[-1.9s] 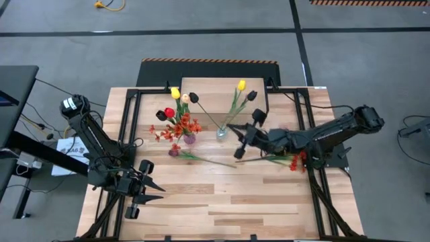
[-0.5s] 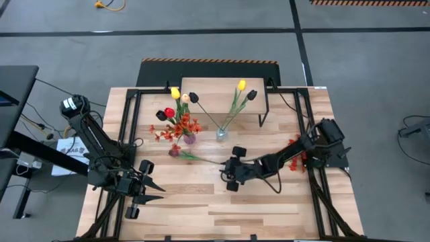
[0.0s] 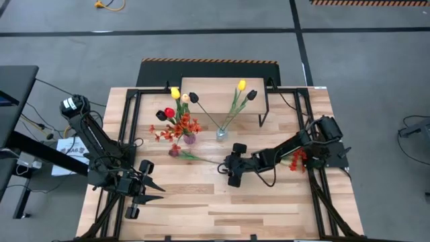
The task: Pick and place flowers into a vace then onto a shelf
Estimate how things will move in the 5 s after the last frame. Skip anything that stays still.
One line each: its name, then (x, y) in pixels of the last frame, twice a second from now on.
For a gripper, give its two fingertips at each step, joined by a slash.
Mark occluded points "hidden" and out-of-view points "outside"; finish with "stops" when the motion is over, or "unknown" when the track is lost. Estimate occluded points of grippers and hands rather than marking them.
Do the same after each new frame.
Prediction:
purple tulip: (198, 158) (198, 158) (197, 158) (202, 172) (204, 182) (201, 219) (180, 224) (162, 188) (159, 186) (156, 179) (155, 175)
robot's left gripper: (165, 193)/(163, 198) (165, 193)/(163, 198) (165, 193)/(163, 198) (165, 193)/(163, 198) (165, 193)/(163, 198) (165, 193)/(163, 198) (167, 188)/(166, 193) (174, 183)/(173, 188) (177, 184)/(176, 188) (181, 176)/(180, 181) (182, 174)/(181, 178)
robot's right gripper: (223, 169)/(224, 161) (227, 166)/(228, 161) (224, 166)/(224, 166) (228, 171)/(228, 171) (232, 180)/(232, 180) (232, 203)/(232, 203) (214, 200)/(214, 200) (201, 180)/(201, 180) (195, 179)/(195, 179) (194, 174)/(194, 174) (193, 172)/(193, 172)

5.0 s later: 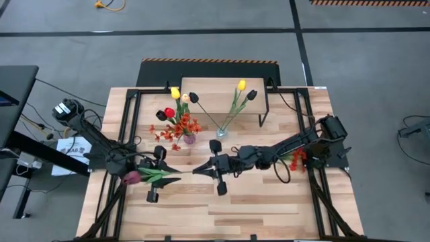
purple tulip: (155, 175) (156, 171) (156, 172) (155, 172) (155, 173) (156, 165) (167, 174) (178, 182) (190, 186) (196, 186) (196, 184)
robot's left gripper: (182, 174)/(181, 178) (181, 172)/(180, 177) (181, 172)/(180, 177) (181, 169)/(181, 174) (181, 168)/(180, 173) (181, 171)/(181, 171) (184, 177)/(184, 177) (186, 183)/(186, 183) (202, 190)/(202, 190) (205, 188)/(205, 188) (205, 186)/(205, 187)
robot's right gripper: (193, 172)/(193, 172) (193, 170)/(193, 170) (193, 170)/(193, 170) (193, 170)/(193, 170) (193, 170)/(193, 170) (193, 172)/(193, 171) (195, 179)/(194, 172) (197, 184)/(195, 175) (198, 189)/(196, 180) (198, 187)/(197, 180) (197, 183)/(197, 183)

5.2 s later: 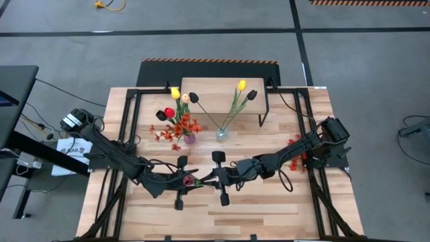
purple tulip: (196, 183) (200, 182) (211, 165) (224, 145) (236, 124) (234, 113) (232, 106) (229, 107) (228, 107) (227, 112) (229, 116)
robot's left gripper: (203, 184)/(203, 187) (189, 183)/(189, 186) (175, 177)/(175, 179) stops
robot's right gripper: (197, 180)/(197, 180) (200, 182)/(200, 182) (211, 167)/(211, 167) (241, 151)/(241, 151) (230, 127)/(230, 127) (229, 113)/(229, 113) (230, 106)/(230, 106) (224, 107)/(224, 107) (223, 109)/(223, 109) (221, 114)/(223, 110) (218, 125)/(223, 117)

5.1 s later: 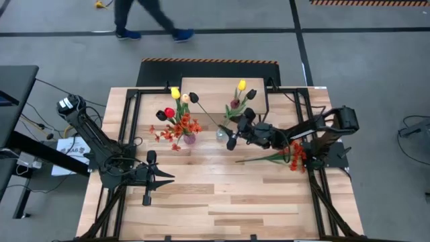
purple tulip: (229, 117) (233, 118) (237, 115) stops
orange-red flower sprig: (279, 155) (279, 155) (279, 155) (279, 155) (279, 155) (278, 155) (275, 157) (270, 169) (267, 174) stops
robot's right gripper: (219, 125)/(224, 117) (225, 130)/(230, 121) (233, 140)/(236, 131) (254, 153)/(256, 143) (273, 165)/(274, 156) (276, 164)/(277, 155) (271, 161)/(271, 159) (266, 171)/(266, 171) (264, 178)/(264, 176) (264, 182)/(264, 178) (264, 181)/(264, 171)

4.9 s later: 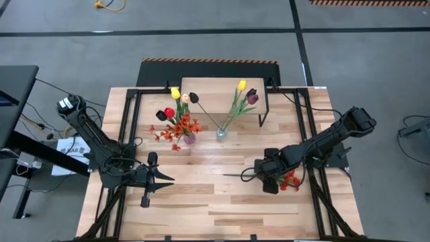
orange-red flower sprig: (267, 174) (267, 173) (265, 172) (259, 170) (252, 167) (244, 165) (235, 162) (230, 161) stops
robot's left gripper: (174, 181)/(174, 183) (174, 181)/(174, 183) (174, 182)/(174, 185) (174, 182)/(174, 184) (178, 180)/(178, 182) (179, 180)/(179, 183) (182, 185)/(182, 187) (189, 191)/(189, 193) (195, 181)/(195, 183) (199, 180)/(198, 182) (201, 176)/(201, 179)
robot's right gripper: (263, 180)/(264, 171) (265, 179)/(266, 170) (264, 174)/(264, 173) (257, 173)/(257, 173) (253, 172)/(253, 172) (241, 162)/(241, 162) (225, 169)/(225, 169) (220, 168)/(220, 169) stops

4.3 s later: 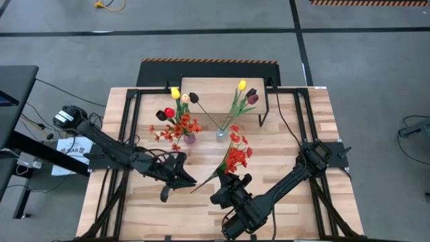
orange-red flower sprig: (228, 160) (228, 160) (228, 160) (228, 160) (228, 161) (228, 161) (229, 163) (227, 161) (220, 155) (212, 152) (202, 164)
robot's left gripper: (196, 182)/(196, 185) (201, 173)/(200, 176) (204, 175)/(203, 181) (204, 172)/(204, 179) (213, 176)/(213, 183) (215, 176)/(215, 182) (214, 178)/(214, 178) (212, 174)/(212, 174) (205, 164)/(205, 164) (197, 160)/(197, 160) (180, 162)/(180, 162)

